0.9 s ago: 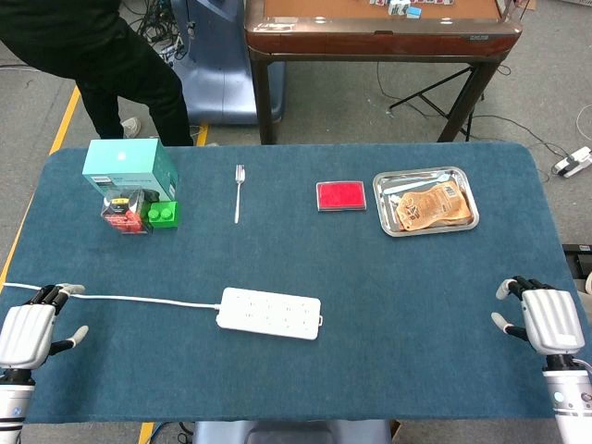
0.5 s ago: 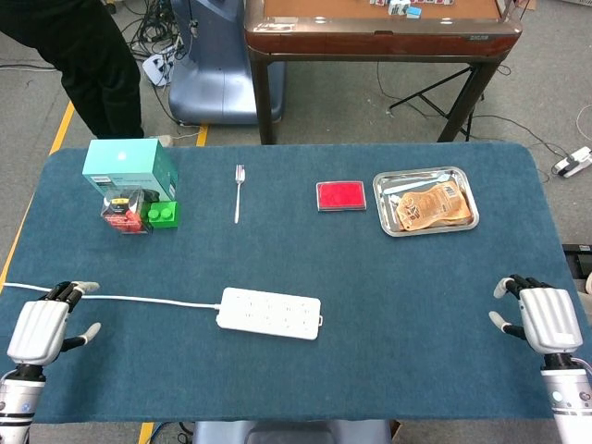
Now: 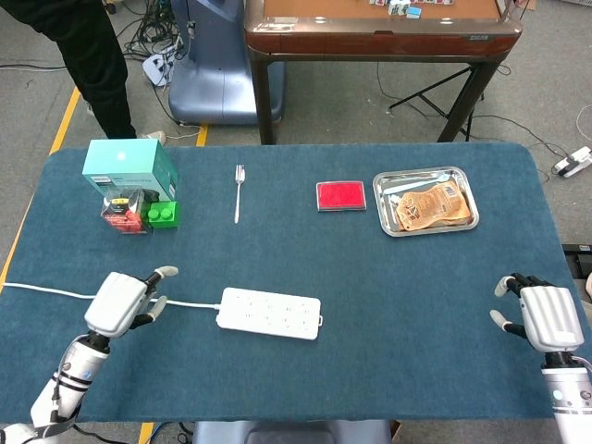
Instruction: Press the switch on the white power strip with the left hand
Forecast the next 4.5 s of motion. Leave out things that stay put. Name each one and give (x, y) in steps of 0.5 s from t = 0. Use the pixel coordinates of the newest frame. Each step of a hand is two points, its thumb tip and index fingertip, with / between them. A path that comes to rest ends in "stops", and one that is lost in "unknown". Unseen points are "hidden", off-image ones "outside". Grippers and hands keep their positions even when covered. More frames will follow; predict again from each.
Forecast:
left robot hand: (165, 298)/(177, 271) (198, 306)/(215, 288) (214, 314)/(231, 299) (218, 319)/(236, 304) (222, 321)/(240, 306) (220, 322)/(238, 308) (220, 323)/(237, 308) (208, 313)/(226, 297) (159, 298)/(174, 275) (90, 304)/(98, 274)

